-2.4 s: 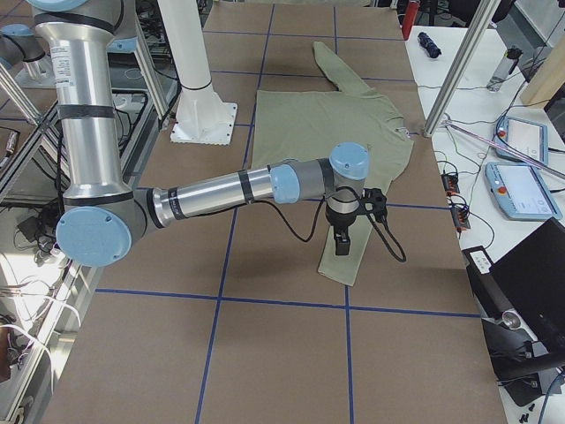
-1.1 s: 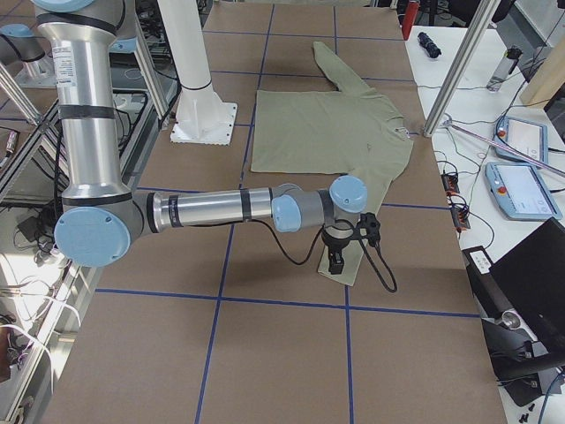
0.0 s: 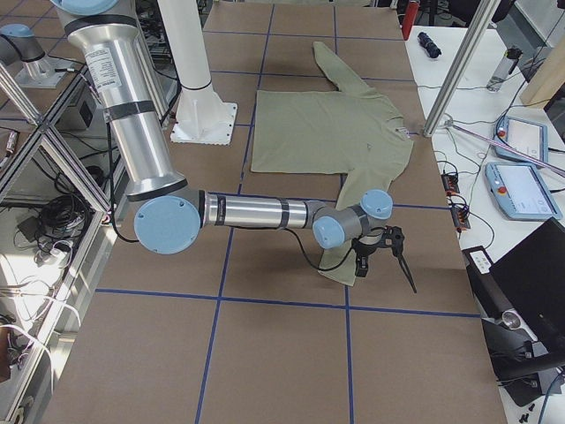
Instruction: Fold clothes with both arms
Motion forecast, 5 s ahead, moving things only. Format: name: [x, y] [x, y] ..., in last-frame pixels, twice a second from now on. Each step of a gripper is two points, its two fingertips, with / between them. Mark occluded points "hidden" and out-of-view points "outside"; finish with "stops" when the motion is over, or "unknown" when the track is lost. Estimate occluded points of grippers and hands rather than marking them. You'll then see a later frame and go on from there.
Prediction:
olive green long-sleeved shirt: [337, 142] [337, 142] [337, 142] [337, 142] [337, 142] [337, 140] [335, 136] [334, 132] [332, 128] stops
robot's right gripper: [358, 254]/[358, 275] [353, 266]/[350, 285] [351, 271]/[348, 287] [348, 276]/[345, 290] [347, 281]/[346, 282] [351, 254]/[351, 254] [340, 192]/[340, 193] [337, 128]/[337, 128] [337, 93]/[336, 94] [334, 84]/[333, 84] [335, 74]/[334, 83]

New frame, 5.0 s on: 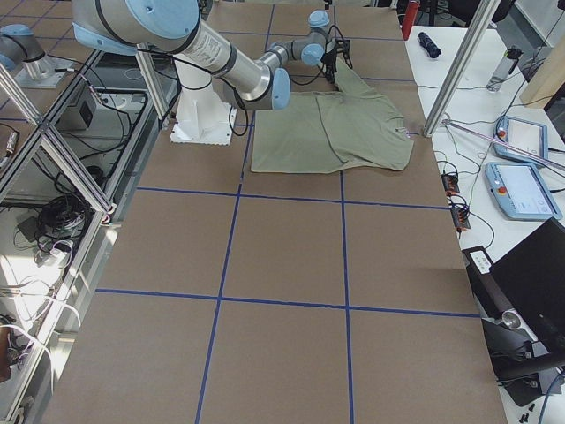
robot's left gripper: [329, 6]/[326, 11] [329, 20]/[327, 25] [330, 33]/[330, 38] [326, 37]/[326, 42] [321, 41]/[321, 46] [319, 44]/[319, 47] [319, 45]/[319, 46] [327, 44]/[327, 44] [341, 75]/[341, 75] [366, 116]/[366, 116] [370, 122]/[374, 122]
robot's right gripper: [335, 74]/[334, 83] [338, 59]/[336, 75] [337, 74]/[335, 91] [338, 77]/[336, 93] [348, 92]/[346, 111] [353, 98]/[350, 118] [353, 99]/[350, 119] [360, 113]/[358, 134] [368, 149]/[368, 170] [368, 165]/[368, 187] [365, 165]/[365, 188]

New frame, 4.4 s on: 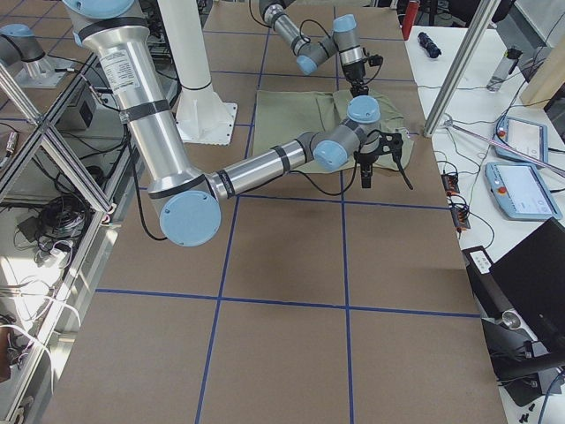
robot's left gripper: [364, 113]/[364, 113] [372, 124]/[374, 124] [342, 102]/[350, 100] [326, 84]/[332, 83] [324, 85]/[330, 84] [323, 86]/[329, 85] [324, 86]/[330, 85] [324, 86]/[330, 85] [324, 86]/[330, 85] [317, 88]/[323, 88] [284, 92]/[288, 96]
robot's right gripper: [368, 164]/[368, 187] [366, 166]/[365, 188] [348, 153]/[345, 174] [301, 144]/[293, 162] [269, 152]/[260, 169] [263, 157]/[254, 171] [260, 161]/[253, 174] [258, 164]/[251, 176] [254, 169]/[253, 170] [251, 165]/[250, 166] [242, 166]/[242, 166]

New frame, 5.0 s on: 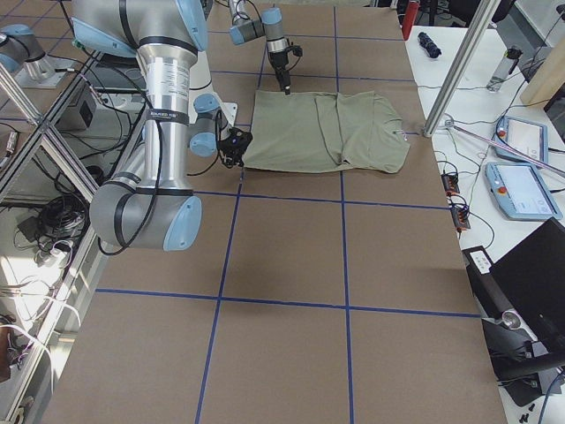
olive green long-sleeved shirt: [325, 132] [324, 132] [323, 132] [323, 132] [323, 132] [319, 131] [305, 127] [314, 127] [324, 128] [332, 128] [340, 128]
robot's left gripper: [284, 92]/[288, 96] [269, 90]/[272, 96] [262, 89]/[264, 95] [258, 90]/[260, 96] [257, 93]/[257, 95] [253, 87]/[253, 87] [237, 75]/[237, 75] [256, 59]/[256, 59] [302, 63]/[302, 63] [339, 69]/[339, 69] [350, 78]/[351, 78]
robot's right gripper: [242, 166]/[242, 166] [240, 167]/[240, 167] [240, 167]/[240, 167] [240, 167]/[240, 167] [240, 166]/[240, 167] [239, 165]/[239, 165] [228, 158]/[228, 158] [245, 146]/[245, 146] [298, 144]/[298, 144] [354, 155]/[353, 155] [376, 163]/[376, 164]

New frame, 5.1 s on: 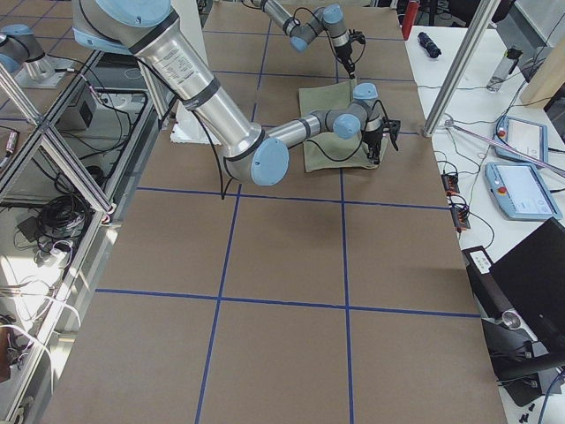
olive green long-sleeved shirt: [342, 128] [342, 128] [342, 129] [342, 129] [342, 129] [339, 130] [328, 134] [317, 137] [291, 144] [282, 147] [282, 147]
robot's left gripper: [352, 79]/[352, 79] [354, 79]/[355, 80] [354, 78]/[357, 80] [354, 77]/[357, 79] [354, 77]/[356, 79] [354, 77]/[356, 79] [354, 76]/[357, 78] [349, 74]/[351, 76] [329, 74]/[332, 75] [299, 92]/[305, 94] [291, 100]/[297, 103]
robot's right gripper: [377, 164]/[377, 164] [378, 161]/[378, 162] [356, 156]/[353, 165] [327, 158]/[320, 169] [320, 162]/[313, 172] [315, 167]/[313, 171] [304, 165]/[304, 165] [257, 152]/[257, 152] [210, 146]/[210, 146] [231, 138]/[220, 151] [253, 137]/[239, 153]

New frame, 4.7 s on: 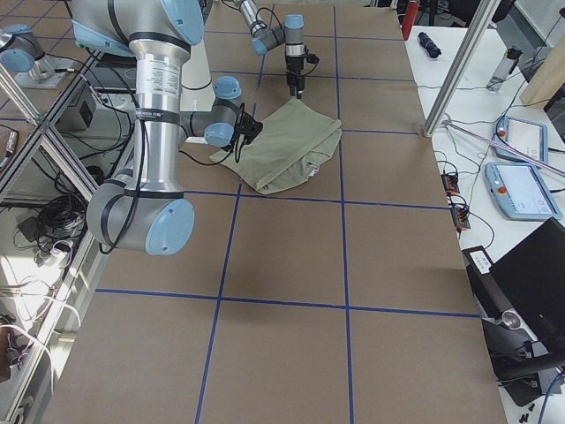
olive green long-sleeved shirt: [282, 147] [282, 147] [283, 147] [285, 144] [299, 138] [322, 128] [324, 128] stops
robot's left gripper: [293, 97]/[299, 100] [292, 100]/[298, 104] [292, 100]/[297, 104] [296, 102]/[296, 102] [325, 93]/[325, 93] [375, 93]/[375, 93] [369, 88]/[373, 88] [346, 74]/[353, 74] [343, 76]/[350, 77] stops
robot's right gripper: [246, 135]/[232, 151] [254, 137]/[240, 153] [255, 137]/[241, 152] [257, 133]/[243, 149] [260, 133]/[246, 149] [269, 135]/[255, 151] [278, 131]/[264, 148] [277, 124]/[270, 141] [272, 126]/[274, 139] [273, 133]/[274, 136] [274, 136]/[275, 137]

